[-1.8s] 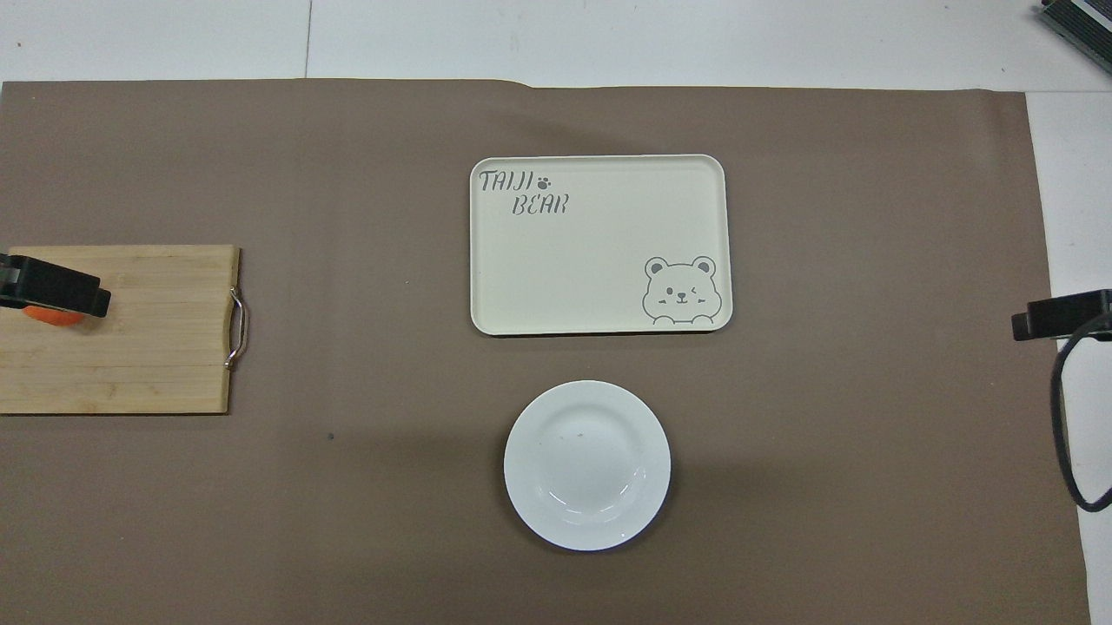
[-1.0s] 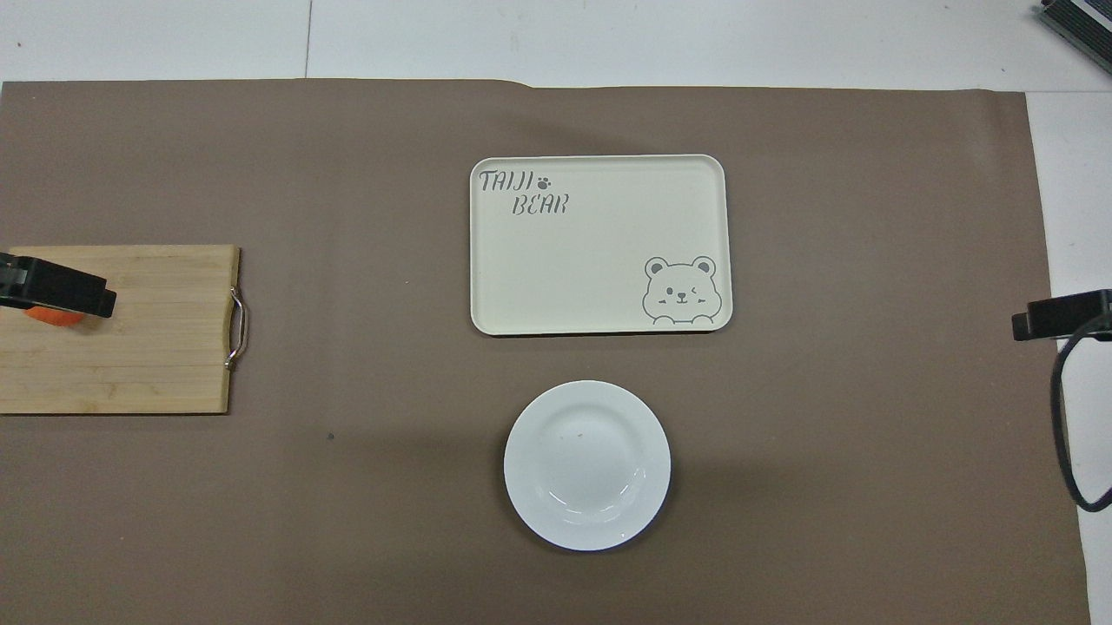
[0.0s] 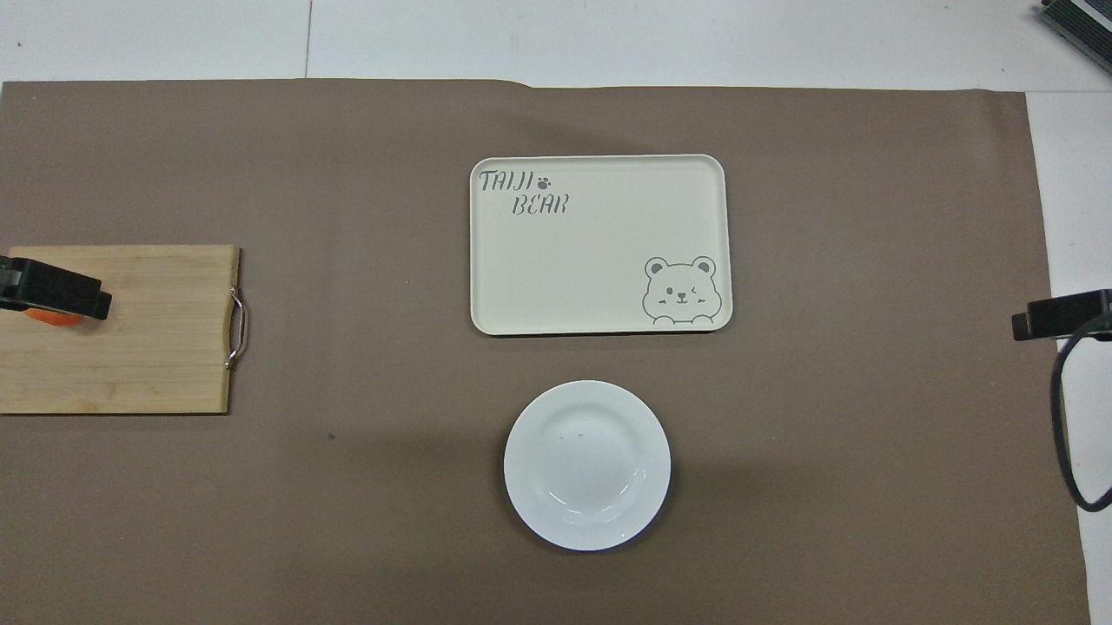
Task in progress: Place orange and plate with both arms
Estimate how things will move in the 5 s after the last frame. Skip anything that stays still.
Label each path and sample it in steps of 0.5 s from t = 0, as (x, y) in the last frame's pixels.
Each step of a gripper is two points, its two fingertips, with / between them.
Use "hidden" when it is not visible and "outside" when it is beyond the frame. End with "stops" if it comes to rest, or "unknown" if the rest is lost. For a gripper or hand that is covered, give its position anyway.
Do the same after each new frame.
robot's left gripper: (96, 304)/outside (102, 304)/outside (102, 305)/outside (61, 308)/outside (25, 290)/outside (34, 258)/outside (43, 266)/outside (62, 295)/(11, 256) (85, 318)/(39, 283) stops

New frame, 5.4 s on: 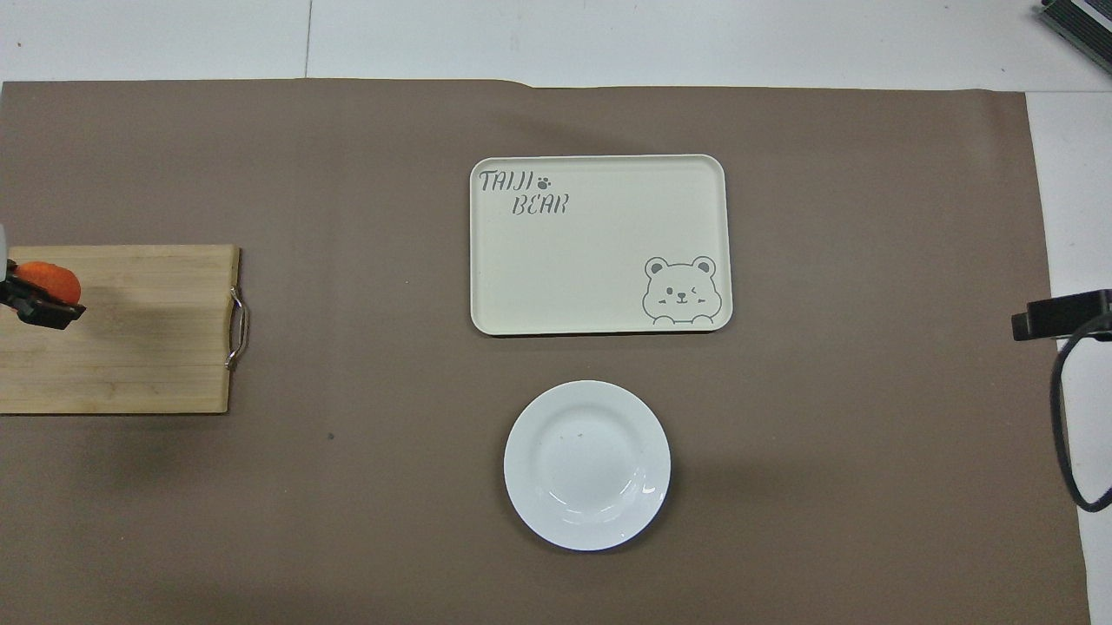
orange: (45, 288) (123, 277) (278, 303) (417, 344) hidden hidden hidden (586, 453) stops
robot's left gripper: (72, 309)/(31, 278) (175, 294)/(130, 263) (346, 307)/(295, 287) (504, 379)/(448, 363) (588, 435)/(534, 418) (611, 460)/(561, 441) (616, 460)/(556, 438) (583, 413)/(516, 395) (461, 318)/(389, 306) (271, 297)/(189, 273) (98, 283)/outside
robot's right gripper: outside/(1021, 327) outside/(1021, 327) outside/(1021, 327) outside/(1021, 327) outside/(1021, 327) outside/(1021, 327) outside/(1021, 327) outside/(1017, 328) (1085, 319)/(987, 325) (1073, 314)/(977, 320) (1071, 315)/(975, 321)

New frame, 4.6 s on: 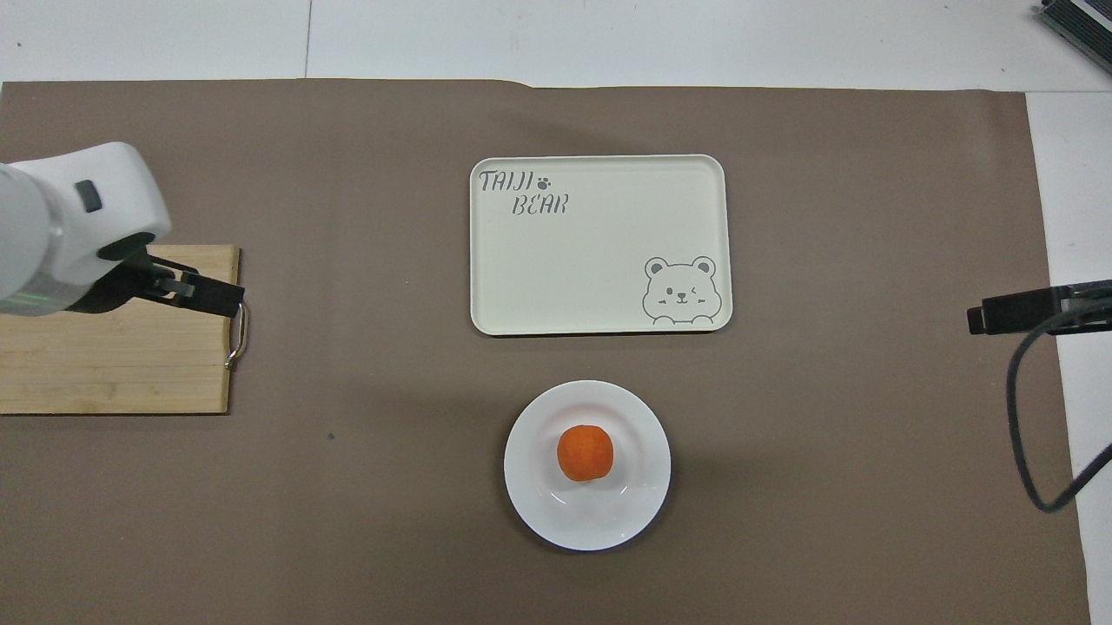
robot's left gripper: (228, 296)/(140, 270) (91, 274)/outside (100, 270)/outside (97, 285)/outside (102, 297)/outside (96, 306)/outside (82, 305)/outside stops
robot's right gripper: (1073, 315)/(976, 320) (1064, 316)/(970, 321) (1006, 327)/(926, 329) (886, 332)/(830, 336) (839, 337)/(788, 345) (891, 314)/(835, 325) (798, 334)/(758, 330) (709, 355)/(673, 351) (695, 392)/(668, 392) (674, 398)/(648, 396) (672, 400)/(645, 398)

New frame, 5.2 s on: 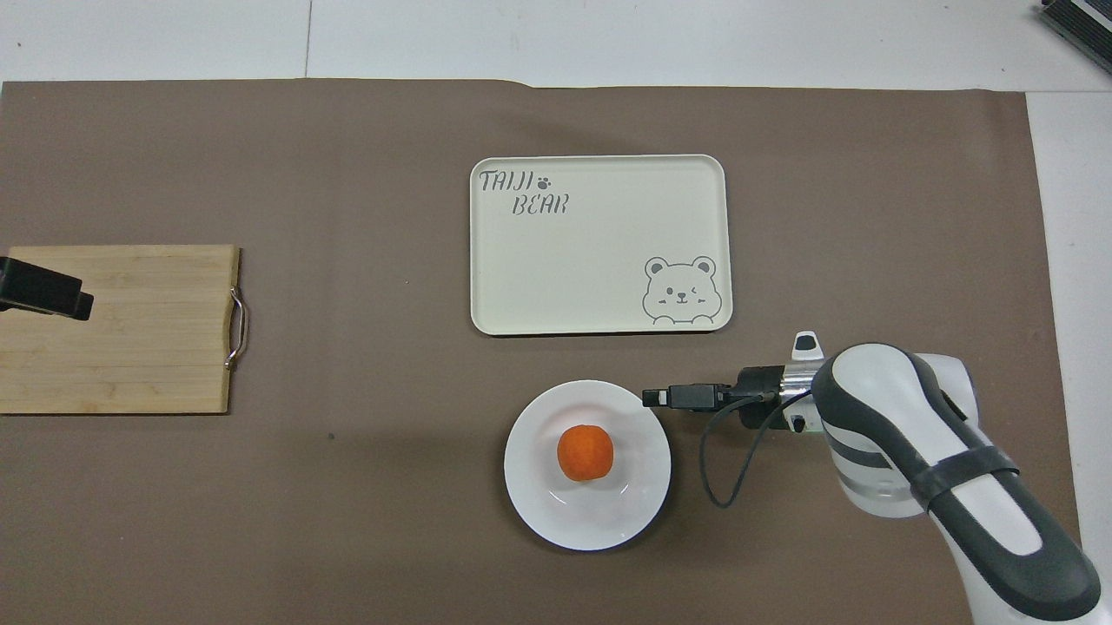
orange: (586, 453) (586, 453) (586, 453) (586, 453) (586, 453) (586, 453) (577, 452) (568, 451) (562, 448) (542, 418) (542, 391)
white round plate: (587, 465) (587, 465) (587, 465) (587, 465) (587, 465) (587, 465) (580, 465) (572, 465) (571, 464) (566, 450) (561, 425)
robot's left gripper: (77, 305)/outside (77, 305)/outside (77, 305)/outside (82, 308)/outside (109, 315)/(8, 304) stops
robot's right gripper: (672, 400)/(646, 399) (672, 400)/(646, 399) (672, 401)/(646, 399) (673, 410)/(646, 408) (670, 428)/(644, 427) (654, 446)/(627, 447) (644, 446)/(628, 446) (642, 443)/(632, 444) (637, 440)/(636, 441) (634, 428)/(633, 428) (628, 399)/(627, 400)

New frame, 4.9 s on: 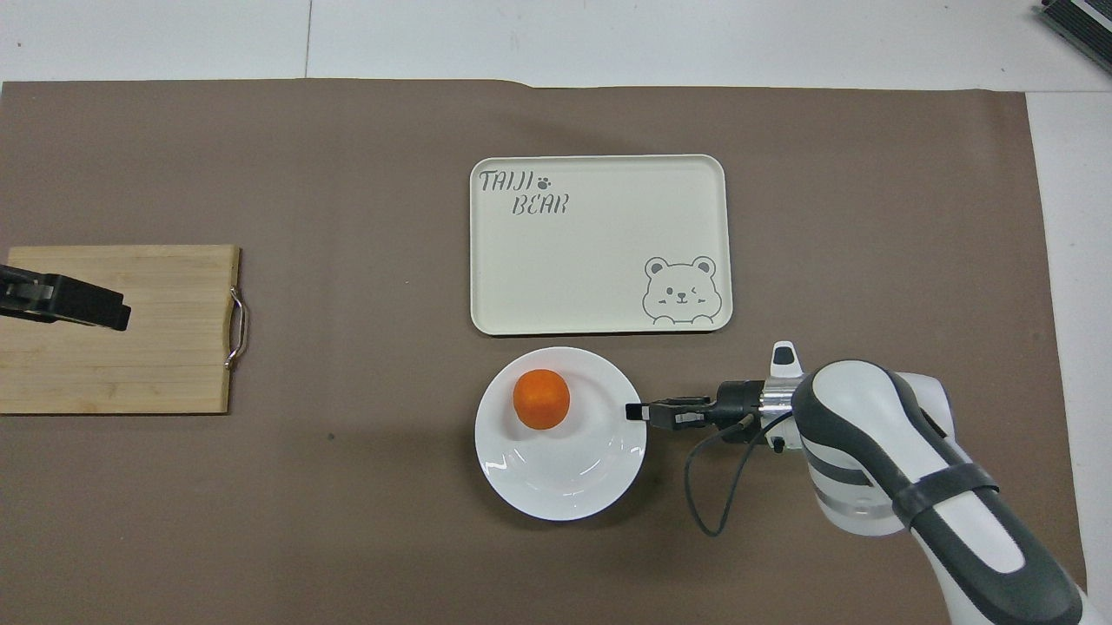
orange: (540, 399) (547, 354) (571, 235) (586, 157) (583, 176) (582, 199) (582, 203) stops
white round plate: (561, 432) (558, 394) (575, 278) (585, 200) (587, 217) (587, 239) stops
robot's right gripper: (629, 406)/(628, 407) (642, 350)/(641, 351) (663, 261)/(662, 260) (660, 200)/(659, 199) (656, 210)/(655, 210) (654, 240)/(653, 240) (658, 244)/(653, 242) (690, 239)/(662, 235) (752, 231)/(707, 233) (816, 248)/(753, 250) (884, 273)/(811, 276)

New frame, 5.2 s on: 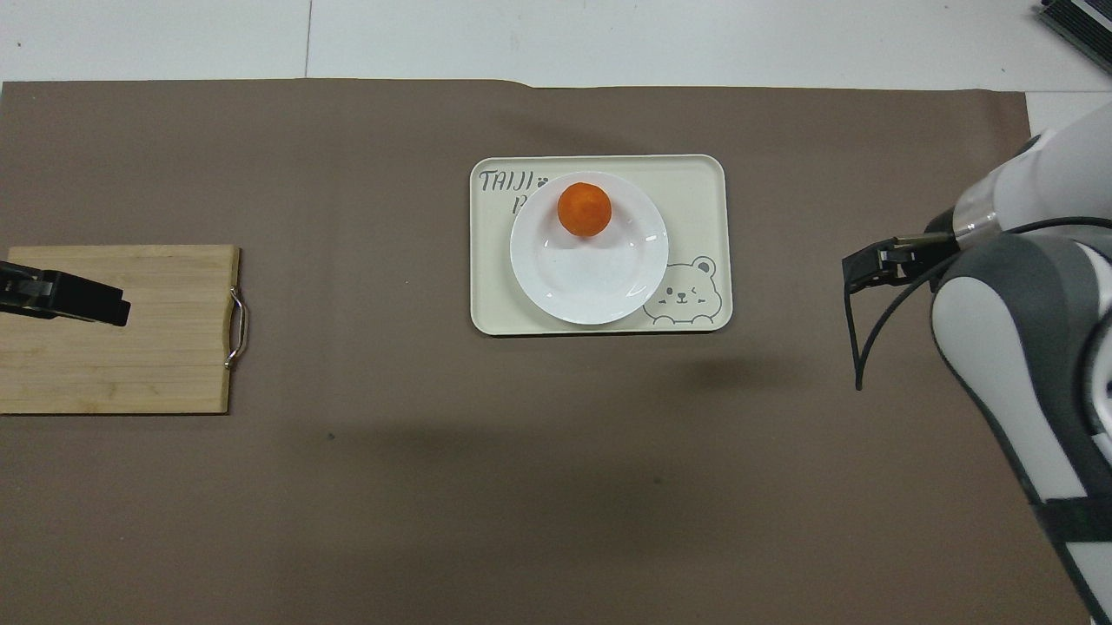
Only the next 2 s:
robot's right gripper: (924, 281)/(846, 283) (1040, 324)/(953, 316) outside/(1017, 332) outside/(1062, 342) outside/(1050, 341)

